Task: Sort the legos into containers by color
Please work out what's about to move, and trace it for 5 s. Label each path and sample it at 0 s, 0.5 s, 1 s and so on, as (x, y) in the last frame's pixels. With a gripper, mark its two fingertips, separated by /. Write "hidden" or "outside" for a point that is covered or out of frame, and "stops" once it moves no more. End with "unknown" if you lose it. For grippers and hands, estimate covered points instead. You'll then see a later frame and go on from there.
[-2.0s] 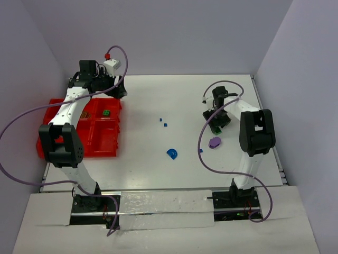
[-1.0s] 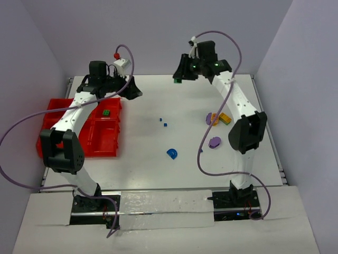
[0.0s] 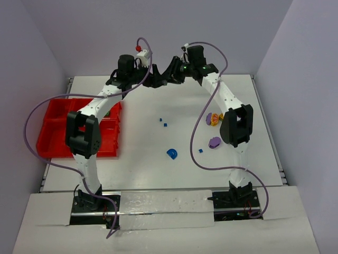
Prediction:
small green brick: (164, 83) (161, 81) (113, 85) (108, 105) (106, 111) stops
flat green plate: (224, 120) (224, 120) (224, 120) (224, 120) (224, 120) (224, 120) (224, 120) (223, 118) (198, 89) (160, 80) (156, 80)
yellow brick with black stripes: (225, 118) (225, 118) (225, 118) (225, 118) (225, 118) (225, 118) (225, 118) (224, 116) (200, 88) (164, 80) (160, 80)
robot's left gripper: (159, 80)/(167, 82) (161, 81)/(163, 81) (112, 90)/(115, 91) (106, 108)/(109, 108) (101, 107)/(110, 108) (105, 92)/(115, 94) (109, 92)/(119, 93) (111, 92)/(121, 94) (122, 92)/(131, 95) (144, 88)/(148, 89) (149, 85)/(151, 84)
robot's right gripper: (159, 78)/(164, 81) (157, 75)/(165, 81) (184, 80)/(197, 81) (201, 93)/(216, 90) (214, 99)/(229, 94) (223, 112)/(233, 106) (224, 121)/(232, 115) (224, 122)/(228, 120) (200, 94)/(203, 92) (161, 81)/(162, 83) (156, 81)/(157, 83)

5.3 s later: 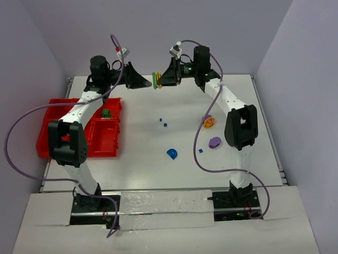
flat green plate: (154, 80) (151, 84) (151, 84) (167, 86) (158, 84) (151, 84) (151, 85) (152, 86) (152, 87) (153, 86) (156, 83)
yellow brick with black stripes: (158, 80) (155, 84) (155, 84) (172, 85) (163, 83) (155, 83) (155, 84) (156, 85) (156, 86) (157, 85) (160, 82)
robot's left gripper: (150, 84)/(151, 83) (151, 83)/(152, 82) (149, 83)/(149, 83) (132, 87)/(133, 87) (144, 85)/(147, 86) (149, 85)/(150, 86) (149, 89)/(150, 91) (150, 90)/(150, 91) (152, 87)/(152, 88) (153, 87)/(153, 87) (150, 89)/(150, 89)
robot's right gripper: (156, 83)/(156, 85) (153, 87)/(153, 88) (153, 86)/(153, 87) (169, 88)/(170, 88) (156, 87)/(157, 87) (152, 86)/(152, 87) (153, 87)/(153, 88) stops

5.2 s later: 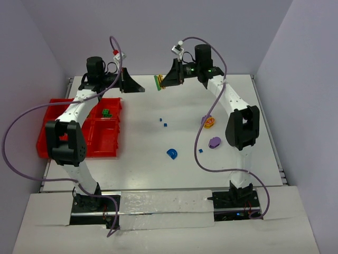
flat green plate: (157, 83) (155, 82) (152, 80) (151, 81) (151, 81) (151, 84) (146, 87) (128, 87) (112, 99) (106, 107) (110, 109)
yellow brick with black stripes: (161, 81) (160, 81) (156, 80) (155, 81) (155, 81) (155, 83) (161, 83) (165, 82) (169, 85) (171, 87) (172, 87)
robot's left gripper: (145, 90)/(145, 90) (149, 90)/(150, 90) (152, 87)/(153, 87) (154, 86)/(154, 86) (155, 88)/(155, 89) (154, 92)/(155, 92) (149, 95)/(150, 95) (122, 93)/(125, 93) (101, 103)/(106, 103) (103, 108)/(108, 108) (104, 109)/(112, 108)
robot's right gripper: (159, 85)/(159, 86) (157, 84)/(157, 85) (153, 83)/(153, 84) (152, 84)/(153, 86) (152, 84)/(152, 85) (153, 86)/(153, 87) (159, 86)/(160, 87) (162, 87)/(165, 87) (168, 91)/(171, 89) stops

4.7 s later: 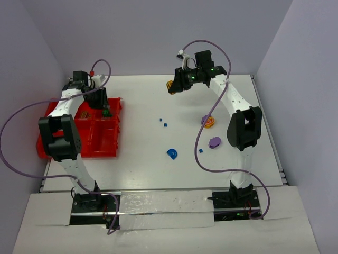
yellow brick with black stripes: (171, 87) (171, 87) (154, 93) (143, 95) (126, 99) (98, 108) (71, 119) (48, 136) (51, 141) (55, 147) (53, 148)
robot's left gripper: (105, 109)/(110, 108) (105, 108)/(113, 107) (123, 84)/(130, 83) (134, 88)/(141, 87) (141, 94)/(144, 94) (126, 97)/(128, 96) (65, 120)/(69, 119) (44, 133)/(49, 132) (46, 138)/(52, 137) (44, 138)/(58, 135) (51, 114)/(68, 112)
robot's right gripper: (169, 91)/(172, 90) (169, 91)/(173, 89) (149, 100)/(152, 96) (143, 100)/(146, 95) (141, 101)/(144, 95) (139, 104)/(147, 91) (166, 107)/(177, 96) (176, 106)/(188, 97) (187, 101)/(200, 93) (200, 114)/(213, 105) (202, 123)/(214, 115)

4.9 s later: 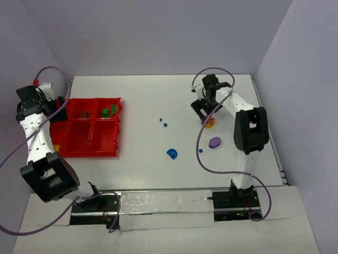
round orange-yellow piece: (209, 123) (209, 123) (196, 107) (173, 80) (166, 82) (163, 81) (160, 80) (153, 87) (150, 96) (150, 102) (151, 103)
flat purple piece: (206, 119) (206, 119) hidden hidden (167, 79) (166, 78) (164, 76) (156, 83) (153, 92) (154, 98) (154, 99)
robot's left gripper: (49, 119)/(66, 117) (59, 108)/(76, 107) (83, 96)/(98, 97) (128, 92)/(139, 92) (150, 83)/(161, 83) (154, 79)/(165, 78) (158, 78)/(162, 77) (154, 86)/(157, 86) (152, 99)/(153, 100) (152, 102)/(153, 102) (152, 103)/(153, 104)
robot's right gripper: (203, 121)/(214, 112) (202, 127)/(212, 119) (190, 109)/(200, 106) (167, 75)/(176, 82) (159, 75)/(167, 85) (156, 74)/(163, 84) (153, 72)/(160, 83) (155, 72)/(163, 83) (159, 90)/(165, 87) (153, 103)/(155, 96) (155, 101)/(155, 96)

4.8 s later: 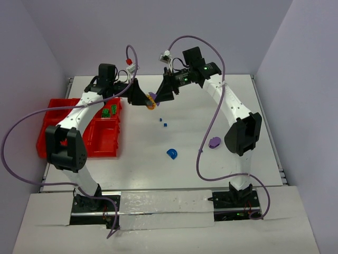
round orange-yellow piece: (151, 102) (151, 104) (151, 105) (152, 105) (149, 106) (107, 109) (66, 121) (56, 132) (56, 137) (60, 133) hidden
flat purple piece: (154, 98) (154, 101) (155, 101) (156, 101) (158, 102) (161, 100) (163, 98) (162, 97) (160, 98) (155, 89) (148, 89)
robot's left gripper: (152, 102)/(153, 103) (152, 104)/(153, 105) (152, 103)/(153, 105) (154, 104)/(155, 106) (154, 104)/(154, 106) (116, 105)/(120, 106) (57, 123)/(64, 121) (50, 132)/(56, 131) (47, 133)/(63, 131) (81, 94)/(94, 95) (129, 93)/(139, 95)
robot's right gripper: (154, 101)/(156, 95) (156, 102)/(157, 97) (160, 100)/(161, 96) (154, 103)/(154, 98) (154, 101)/(154, 98) (160, 98)/(161, 95) (160, 96)/(162, 94) (159, 96)/(161, 94) (157, 97)/(160, 96) (151, 86)/(155, 87) (144, 84)/(148, 86)

